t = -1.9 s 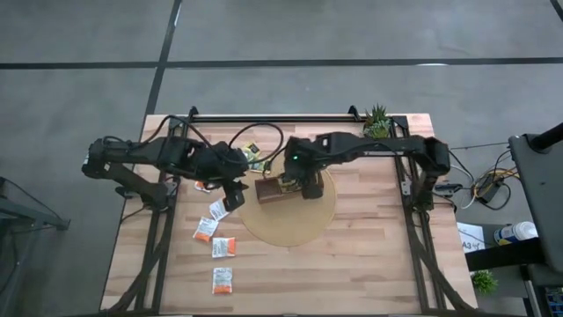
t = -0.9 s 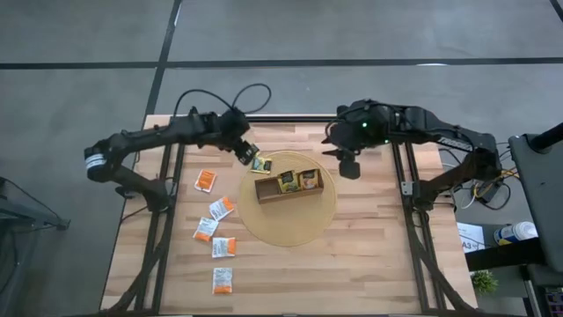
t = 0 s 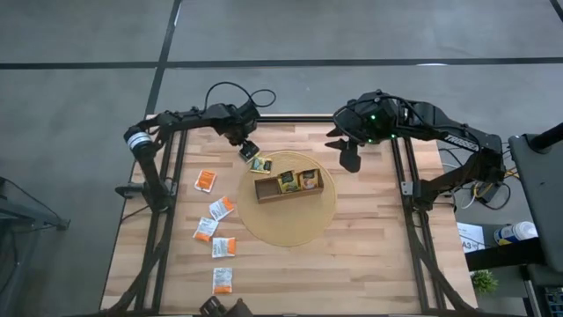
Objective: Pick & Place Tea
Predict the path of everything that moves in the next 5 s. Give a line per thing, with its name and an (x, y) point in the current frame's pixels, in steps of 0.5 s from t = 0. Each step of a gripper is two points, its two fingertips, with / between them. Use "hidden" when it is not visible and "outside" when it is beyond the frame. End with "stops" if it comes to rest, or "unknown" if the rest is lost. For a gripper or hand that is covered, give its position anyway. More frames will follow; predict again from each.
yellow-green tea packet: (251, 151) (251, 151) (251, 151) (252, 147) (264, 134) (282, 123) (293, 134) (294, 136) (294, 139) (294, 142) (293, 146)
yellow-green tea packet: (250, 154) (250, 154) (250, 154) (252, 149) (264, 135) (282, 123) (293, 134) (294, 136) (294, 139) (294, 143) (293, 146)
robot's left gripper: (240, 141)/(248, 149) (242, 142)/(250, 152) (242, 147)/(250, 157) (245, 151)/(245, 151) (260, 125)/(260, 125) (281, 123)/(282, 124) (292, 134)/(292, 135) (293, 138)/(293, 139) (293, 141)/(293, 142) (294, 142)/(294, 143) (292, 147)/(292, 147)
robot's right gripper: (325, 145)/(326, 137) (325, 142)/(327, 135) (325, 141)/(327, 134) (325, 140)/(326, 135) (319, 133)/(320, 129) (317, 134)/(320, 128) (307, 145)/(311, 137) (302, 148)/(306, 140) (299, 144)/(304, 138) (300, 139)/(306, 135) (297, 143)/(302, 138)

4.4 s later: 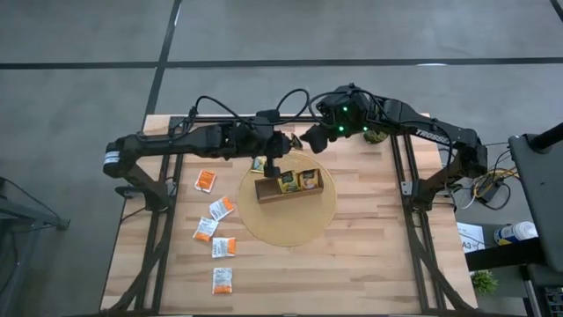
yellow-green tea packet: (295, 142) (293, 145) (294, 145) (295, 144) hidden hidden hidden (278, 136) stops
yellow-green tea packet: (295, 142) (293, 146) (294, 146) (295, 145) (291, 150) (287, 162) (286, 180) stops
robot's left gripper: (293, 142)/(293, 143) (293, 146)/(293, 147) (293, 147)/(293, 148) (293, 146)/(293, 147) (293, 146)/(293, 147) (280, 149)/(281, 158) (279, 145)/(280, 156) (269, 124)/(273, 134) (271, 119)/(276, 126) (278, 120)/(283, 126) (273, 120)/(279, 126)
robot's right gripper: (300, 138)/(306, 134) (297, 143)/(303, 138) (295, 146)/(300, 142) (294, 149)/(298, 145) (296, 147)/(296, 147) (297, 148)/(297, 148) (297, 148)/(297, 148) (300, 150)/(300, 150) (309, 154)/(309, 154) (314, 153)/(314, 153) (332, 137)/(332, 136)

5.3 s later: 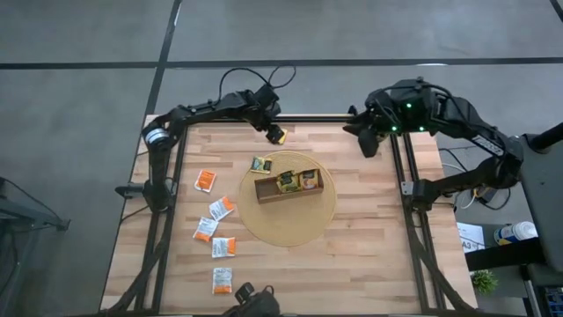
yellow-green tea packet: (278, 136) (278, 136) (278, 136) (277, 136) (277, 135) (282, 131) (292, 126) (298, 130) (299, 135) (300, 138) (301, 140)
robot's left gripper: (270, 126)/(277, 133) (268, 122)/(277, 129) (269, 124)/(278, 131) (268, 133)/(277, 139) (270, 137)/(273, 139) (274, 135)/(274, 135) (290, 128)/(290, 128) (295, 131)/(295, 131) (296, 141)/(296, 141) stops
robot's right gripper: (342, 129)/(345, 123) (345, 128)/(350, 119) (347, 131)/(352, 123) (347, 131)/(352, 123) (347, 131)/(352, 123) (347, 132)/(352, 123) (347, 132)/(351, 122) (336, 137)/(336, 124) (322, 138)/(321, 125) (312, 143)/(309, 130) (307, 144)/(304, 132)

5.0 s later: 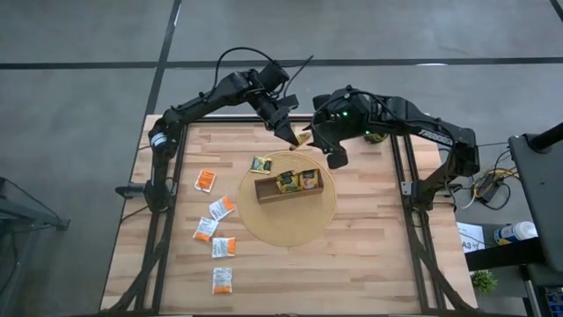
yellow-green tea packet: (301, 140) (300, 141) (301, 143) (309, 140) (321, 139) (323, 136) (310, 126) (301, 125) (296, 127) stops
robot's left gripper: (297, 145)/(297, 145) (297, 145)/(297, 145) (298, 145)/(299, 144) (297, 146)/(298, 144) (301, 138)/(299, 139) (297, 112)/(296, 123) (286, 108)/(288, 122) (275, 110)/(278, 125) (281, 115)/(283, 129) (283, 118)/(285, 132) (287, 128)/(287, 131)
robot's right gripper: (307, 144)/(304, 132) (307, 140)/(307, 139) (308, 139)/(308, 139) (318, 139)/(318, 139) (334, 138)/(334, 138) (335, 140)/(335, 140) (320, 127)/(320, 127) (310, 125)/(310, 125) (304, 130)/(304, 129) stops

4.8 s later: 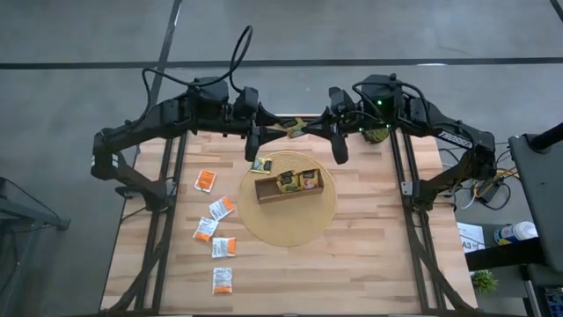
yellow-green tea packet: (294, 128) (295, 130) (292, 136) (292, 156) (293, 179) (287, 182) stops
robot's left gripper: (285, 121)/(287, 132) (288, 131)/(288, 131) (284, 134)/(284, 134) (285, 153)/(285, 153) (289, 179)/(289, 179) (286, 187)/(286, 187) (293, 197)/(293, 197) (290, 188)/(290, 188) stops
robot's right gripper: (302, 129)/(302, 129) (302, 129)/(302, 129) (309, 129)/(308, 121) (329, 132)/(328, 123) (329, 128)/(329, 121) (329, 130)/(329, 123) (330, 127)/(330, 127) stops

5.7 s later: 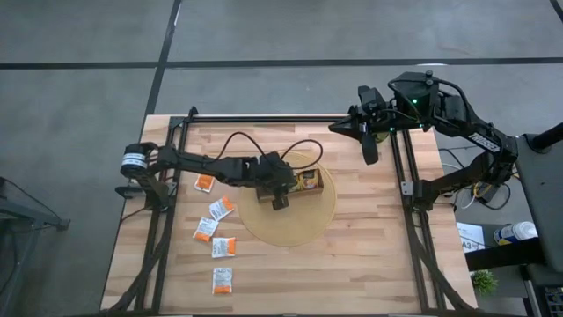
robot's left gripper: (291, 179)/(293, 187) (293, 176)/(294, 178) (295, 183)/(295, 183) (294, 181)/(294, 181) (294, 182)/(294, 182) (295, 182)/(295, 182) (287, 163)/(287, 163) (271, 158)/(272, 160) (261, 155)/(263, 165) (256, 153)/(258, 163) (256, 153)/(259, 162)

